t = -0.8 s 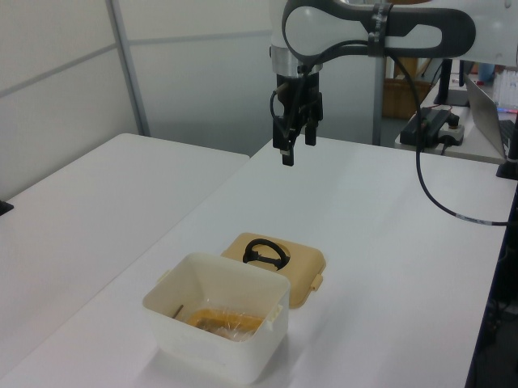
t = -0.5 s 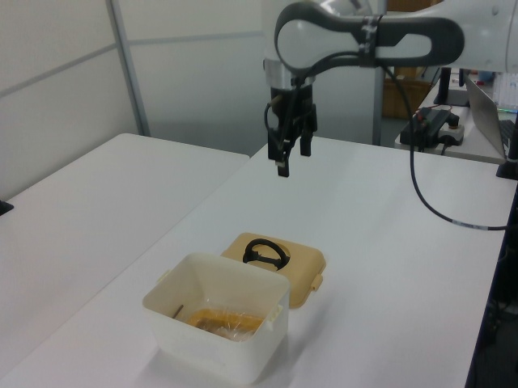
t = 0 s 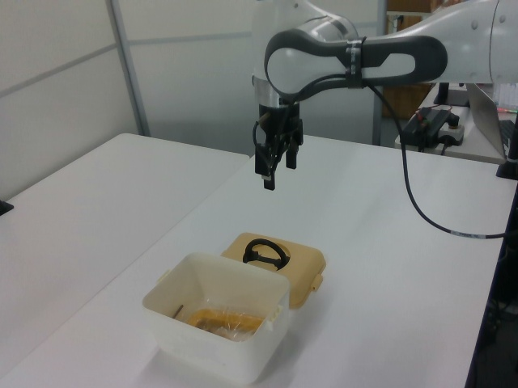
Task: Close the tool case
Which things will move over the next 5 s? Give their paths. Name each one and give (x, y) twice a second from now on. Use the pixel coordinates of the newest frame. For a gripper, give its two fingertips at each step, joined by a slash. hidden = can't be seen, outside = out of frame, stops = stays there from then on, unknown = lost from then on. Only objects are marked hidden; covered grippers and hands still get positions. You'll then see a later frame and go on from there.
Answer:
tan case lid with black handle: (268, 268) (268, 268) (268, 268) (268, 268) (268, 268) (268, 267) (270, 265) (276, 226) (273, 208) (257, 226) (242, 259)
gripper: (291, 168)/(271, 188) (291, 183)/(271, 202) (289, 209)/(271, 230) (291, 217)/(275, 239) (281, 229)/(267, 252) (275, 242)/(265, 257) (270, 247)/(268, 250) (276, 214)/(274, 217) (282, 176)/(280, 178) (256, 204)/(253, 207) (240, 237)/(237, 240)

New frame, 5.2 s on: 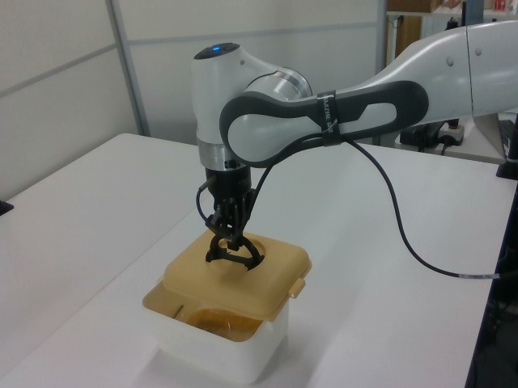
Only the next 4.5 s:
tan case lid with black handle: (237, 273) (222, 285) (217, 290) stops
gripper: (237, 244)/(234, 247) (223, 254)/(220, 257) (216, 264)/(212, 267) (218, 261)/(210, 269) (226, 244)/(202, 265) (270, 173)/(244, 194) (312, 146)/(288, 167) (315, 145)/(292, 165) stops

